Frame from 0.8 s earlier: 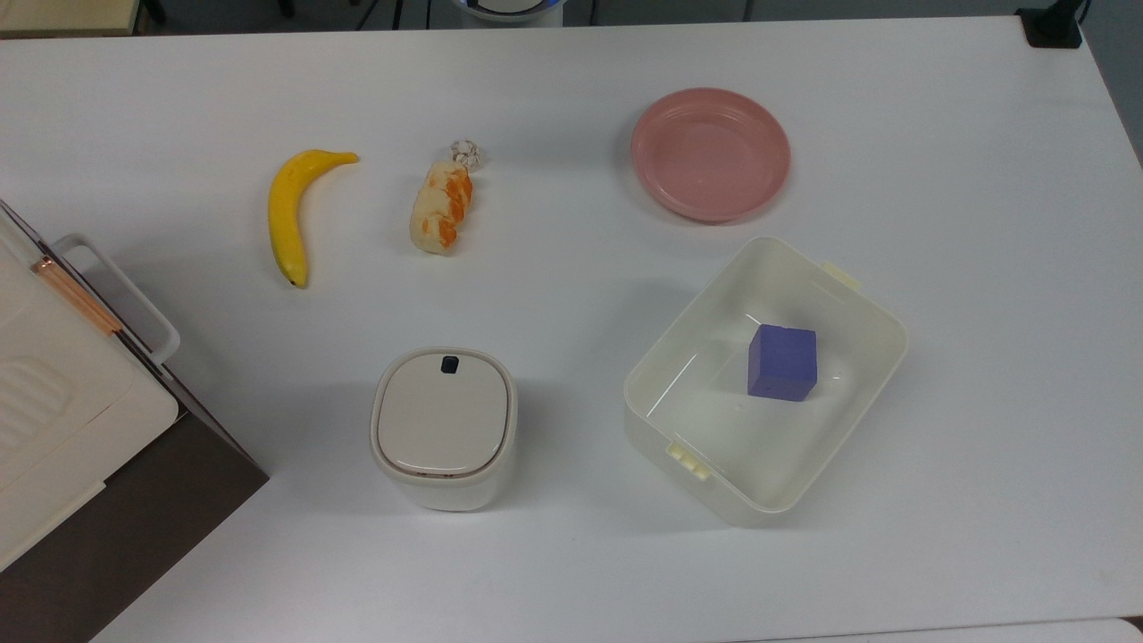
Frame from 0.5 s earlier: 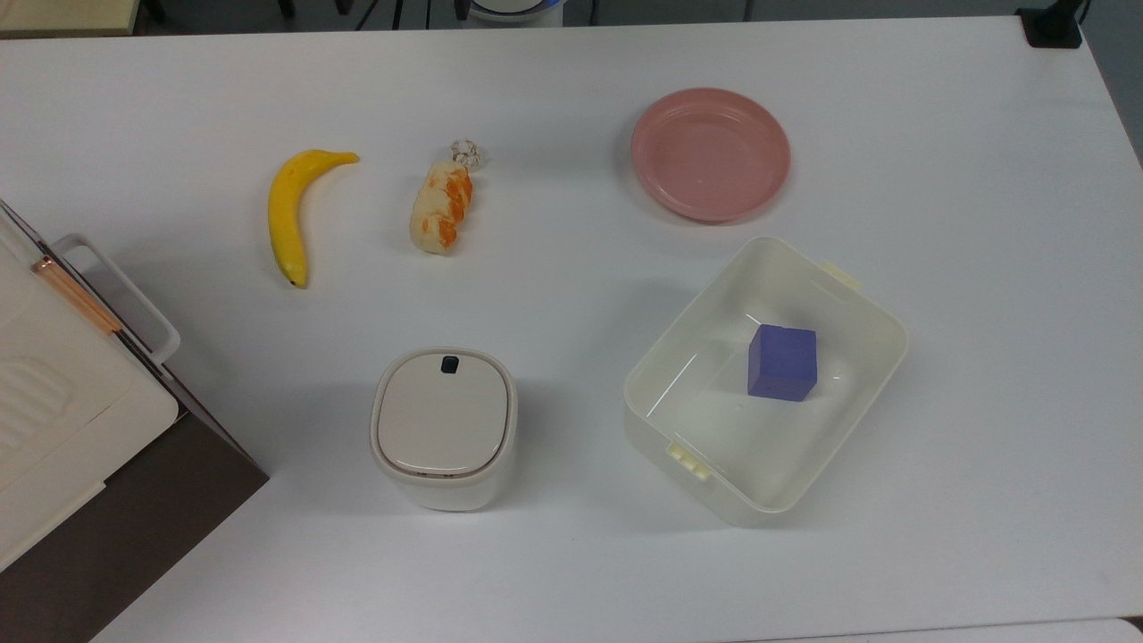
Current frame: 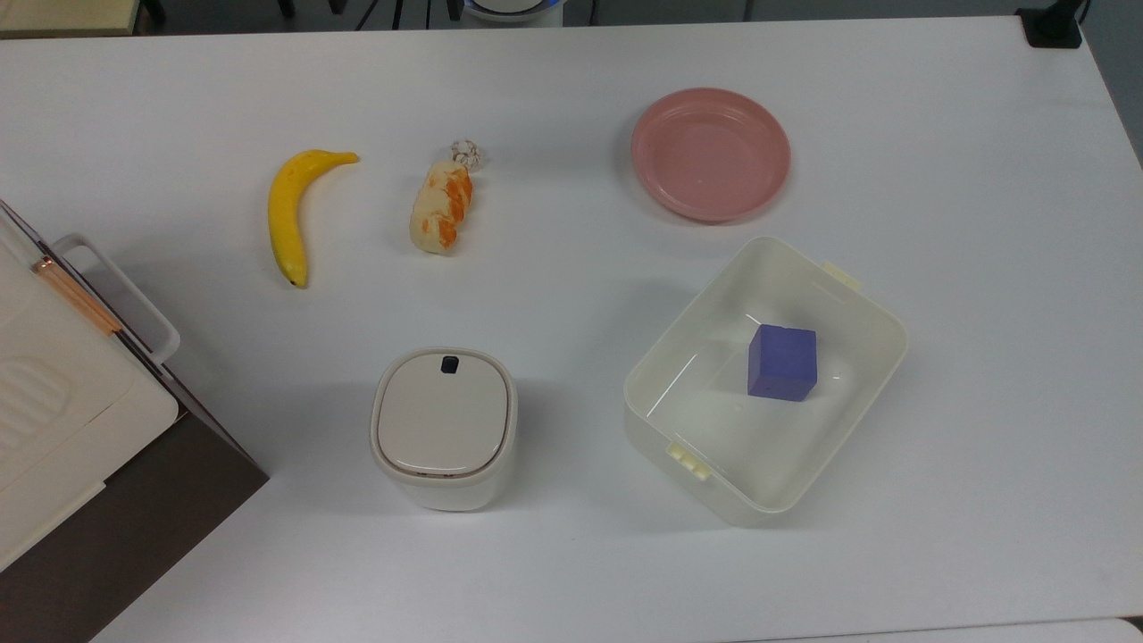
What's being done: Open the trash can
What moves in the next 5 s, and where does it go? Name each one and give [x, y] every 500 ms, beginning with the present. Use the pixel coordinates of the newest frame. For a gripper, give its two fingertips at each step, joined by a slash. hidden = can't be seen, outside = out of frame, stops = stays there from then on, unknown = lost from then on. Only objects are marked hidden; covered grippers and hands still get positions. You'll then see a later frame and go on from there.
gripper: [346, 16]/[451, 20] [343, 16]/[447, 21] [343, 16]/[447, 22] [343, 16]/[447, 22] [345, 13]/[446, 25] [345, 12]/[446, 25] [376, 28]/[435, 35] [412, 73]/[413, 73] [414, 181]/[415, 181] [445, 297]/[445, 297] [452, 347]/[453, 348]

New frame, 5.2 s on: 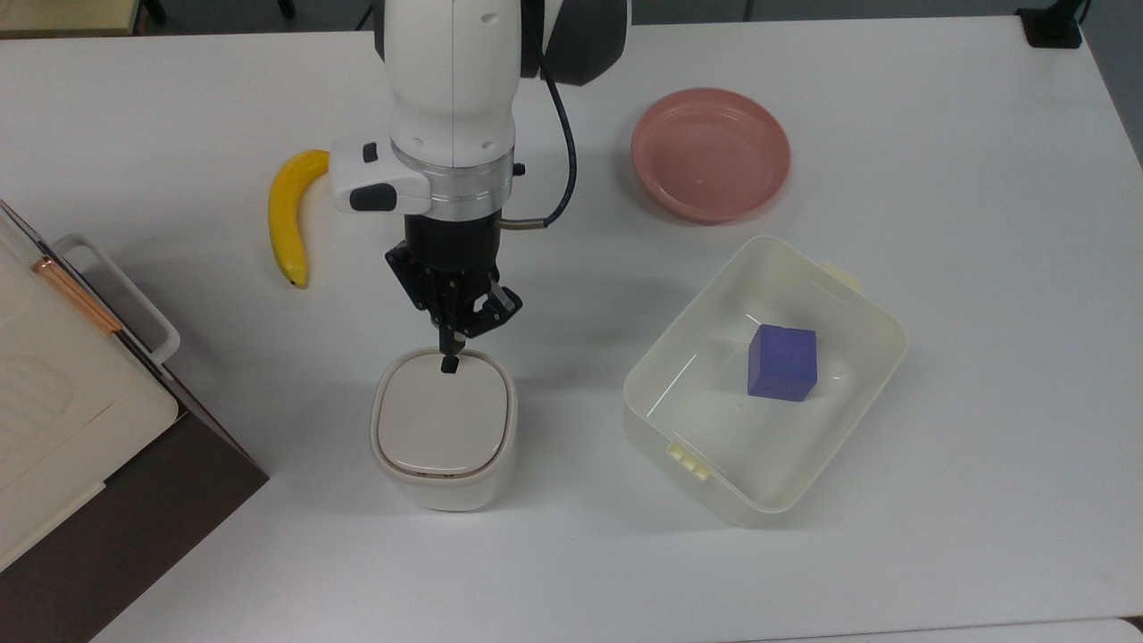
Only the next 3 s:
gripper: [454, 354]/[454, 354] [446, 382]/[446, 383] [445, 387]/[445, 387] [436, 352]/[436, 352] [428, 244]/[429, 245] [393, 137]/[394, 138] [384, 59]/[386, 59]

